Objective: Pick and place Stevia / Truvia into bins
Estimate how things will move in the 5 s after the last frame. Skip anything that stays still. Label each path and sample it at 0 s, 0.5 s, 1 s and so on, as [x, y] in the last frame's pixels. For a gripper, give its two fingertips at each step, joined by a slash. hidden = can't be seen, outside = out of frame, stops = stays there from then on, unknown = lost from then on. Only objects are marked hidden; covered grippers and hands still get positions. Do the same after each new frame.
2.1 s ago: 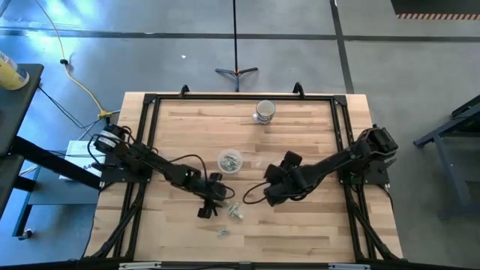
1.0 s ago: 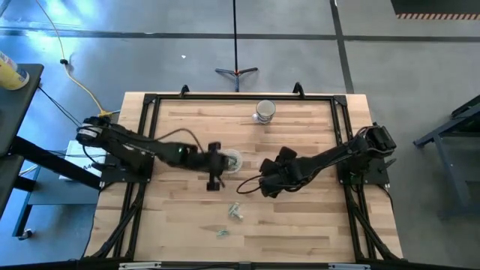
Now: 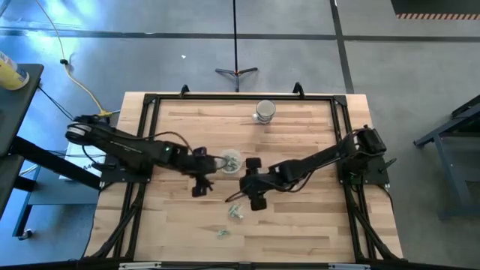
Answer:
small silver screw cluster: [233, 209] hidden hidden hidden hidden hidden hidden hidden [229, 158] stops
robot's left gripper: [214, 170]/[214, 184] [196, 187]/[196, 202] [192, 187]/[192, 202] [192, 185]/[192, 200] [191, 182]/[192, 197] [188, 179]/[188, 194] [185, 176]/[185, 191] [192, 182]/[191, 197] [210, 205]/[207, 220] [223, 232]/[219, 249] [224, 230]/[224, 243]
robot's right gripper: [243, 191]/[242, 180] [237, 210]/[234, 200] [237, 211]/[234, 202] [236, 210]/[232, 202] [233, 203]/[232, 200] [230, 184]/[230, 183] [235, 158]/[235, 157] [232, 157]/[233, 153] [245, 183]/[244, 173] [269, 189]/[268, 179] [266, 192]/[266, 182]

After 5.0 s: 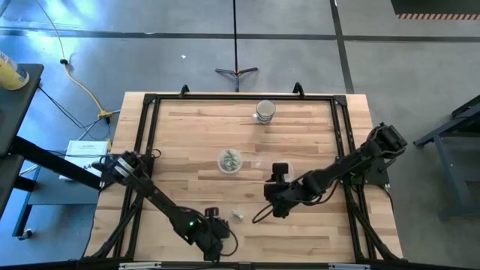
robot's left gripper: [224, 230]/[224, 243] [223, 229]/[223, 230] [230, 184]/[230, 185] [231, 163]/[231, 164] [228, 156]/[229, 160] [219, 165]/[222, 175] [197, 187]/[200, 196] [185, 193]/[187, 202] [182, 194]/[183, 204] [181, 189]/[183, 199] [180, 189]/[182, 199]
robot's right gripper: [266, 192]/[266, 182] [266, 191]/[267, 181] [263, 180]/[264, 170] [270, 163]/[272, 154] [268, 163]/[269, 155] [259, 168]/[259, 160] [252, 188]/[253, 180] [237, 212]/[238, 203] [237, 223]/[239, 215] [238, 218]/[239, 209] [236, 205]/[236, 204]

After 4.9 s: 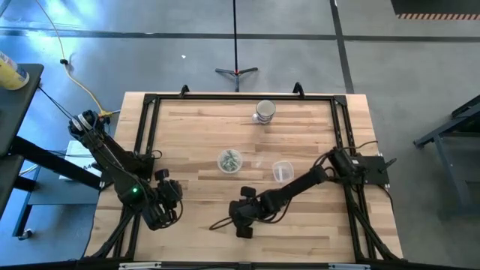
robot's left gripper: [180, 189]/[182, 199] [180, 189]/[182, 199] [183, 191]/[186, 200] [186, 187]/[190, 195] [204, 183]/[206, 193] [214, 155]/[216, 161] [197, 147]/[198, 156] [185, 144]/[183, 154] [195, 152]/[193, 160] [188, 147]/[187, 154] [191, 148]/[191, 155]
robot's right gripper: [237, 212]/[237, 207] [232, 180]/[232, 180] [231, 158]/[232, 158] [237, 157]/[238, 148] [252, 173]/[253, 164] [286, 146]/[290, 138] [302, 139]/[305, 131] [311, 142]/[311, 135] [309, 143]/[310, 137] [313, 140]/[314, 134] [302, 156]/[301, 148]

